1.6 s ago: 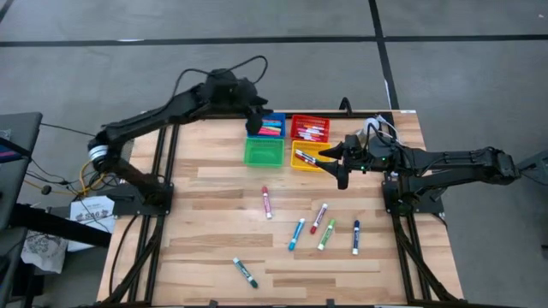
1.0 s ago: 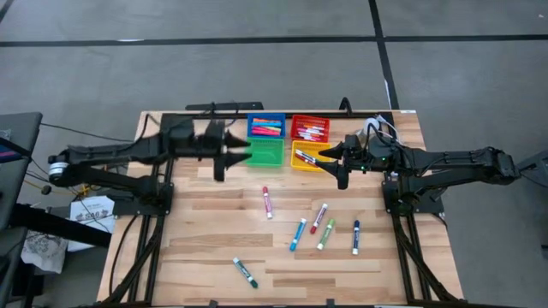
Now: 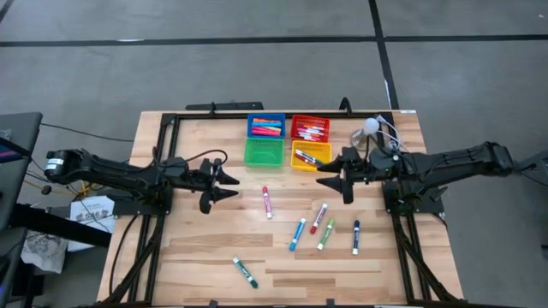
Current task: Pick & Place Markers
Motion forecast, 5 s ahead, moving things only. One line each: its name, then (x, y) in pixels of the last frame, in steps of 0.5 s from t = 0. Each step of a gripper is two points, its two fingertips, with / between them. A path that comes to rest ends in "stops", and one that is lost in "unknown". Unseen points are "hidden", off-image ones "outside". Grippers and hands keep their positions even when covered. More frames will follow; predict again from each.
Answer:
robot's right gripper: (317, 179)/(317, 170) (323, 215)/(322, 207) (340, 237)/(341, 234) (354, 236)/(359, 231) (360, 247)/(372, 242) (353, 242)/(366, 238) (350, 238)/(363, 236) (353, 238)/(363, 237) (358, 237)/(359, 236) (356, 235)/(358, 235) (332, 212)/(333, 212)

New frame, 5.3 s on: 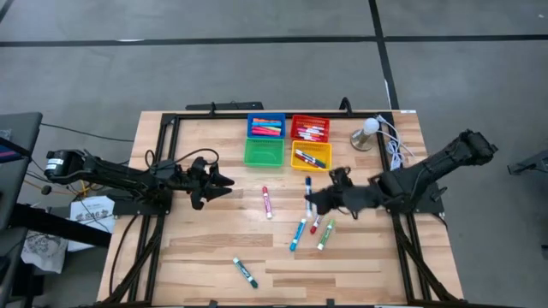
dark blue marker: (308, 197) (300, 180) (282, 182) (261, 188) (254, 185) (254, 185) (255, 185) (255, 184) (255, 184) (255, 185) (256, 179)
robot's left gripper: (236, 184)/(232, 191) (235, 182)/(231, 189) (236, 172)/(231, 179) (251, 173)/(247, 181) (254, 172)/(250, 179) (255, 170)/(251, 177) (262, 171)/(258, 178) (263, 175)/(262, 178) (263, 176)/(262, 177) (264, 178)/(264, 180) (265, 178)/(265, 180)
robot's right gripper: (308, 198)/(309, 198) (297, 180)/(298, 179) (281, 182)/(282, 181) (258, 189)/(258, 188) (252, 187)/(252, 186) (252, 187)/(253, 186) (253, 186)/(253, 184) (253, 185)/(253, 184) (253, 190)/(254, 186) (268, 211)/(270, 203) (292, 196)/(295, 186)

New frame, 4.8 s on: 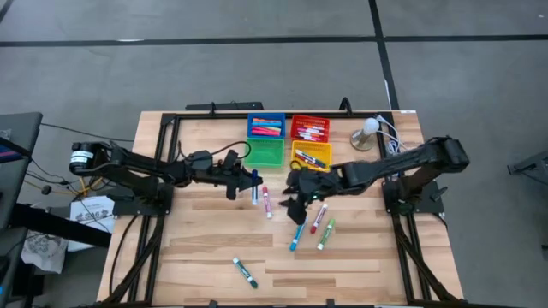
dark blue marker: (254, 187) (258, 167) (262, 148) (263, 147) (263, 151) (264, 155) stops
robot's left gripper: (263, 181)/(263, 182) (266, 154)/(267, 156) (274, 139)/(275, 142) (271, 145)/(272, 148) (270, 150)/(270, 153) (271, 151)/(271, 155) (274, 135)/(275, 143) (278, 162)/(281, 169) (282, 187)/(289, 192) (283, 194)/(291, 195) (284, 189)/(292, 189)
robot's right gripper: (278, 206)/(281, 197) (312, 191)/(314, 181) (330, 170)/(331, 162) (332, 162)/(335, 155) (333, 157)/(335, 150) (333, 156)/(335, 150) (333, 156)/(335, 150) (333, 157)/(335, 150) (332, 160)/(335, 153) (334, 168)/(335, 160) (349, 173)/(347, 165)

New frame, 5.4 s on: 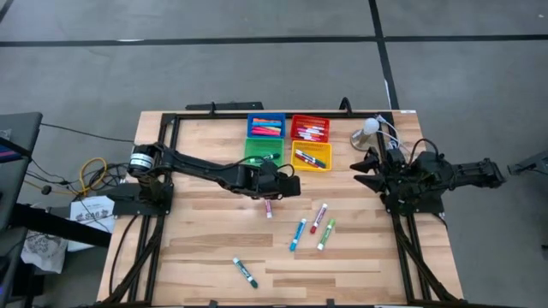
pink marker: (267, 202) (267, 202) (267, 202) (267, 202) (267, 202) (267, 202) (266, 201) (266, 200) (269, 192) (274, 179) (279, 166)
robot's left gripper: (284, 191)/(292, 190) (276, 195)/(285, 194) (273, 203)/(282, 202) (266, 202)/(275, 200) (261, 204)/(270, 202) (261, 208)/(269, 206) (262, 206)/(265, 205) (262, 205)/(265, 204) (289, 205)/(290, 208) (296, 199)/(297, 202) (277, 168)/(278, 170)

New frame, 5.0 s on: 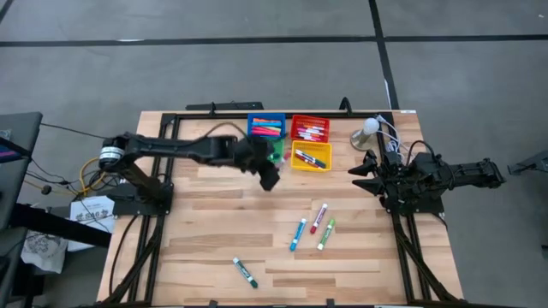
pink marker: (279, 166) (273, 156) (266, 146) (265, 143) (265, 146) (264, 149) stops
robot's left gripper: (277, 168)/(278, 170) (261, 137)/(262, 140) (261, 142)/(261, 145) (264, 142)/(264, 145) (265, 149)/(265, 152) (262, 152)/(263, 155) (263, 151)/(263, 155) (264, 147)/(265, 155) (267, 133)/(269, 142) (276, 151)/(279, 161) (277, 166)/(282, 175)

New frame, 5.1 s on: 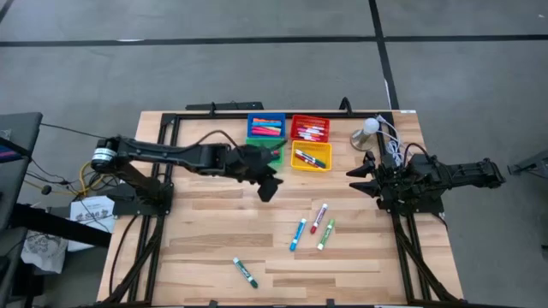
dark green marker: (245, 272) (245, 272) (245, 272) (245, 272) (245, 272) (245, 272) (245, 272) (245, 272) (248, 265) (256, 247) (262, 233)
robot's left gripper: (278, 172)/(282, 181) (275, 208)/(281, 215) (258, 218)/(266, 223) (252, 239)/(253, 251) (247, 258)/(240, 269) (248, 271)/(240, 281) (248, 272)/(241, 281) (249, 270)/(243, 278) (248, 272)/(246, 276) (255, 259)/(253, 263) (266, 219)/(266, 223)

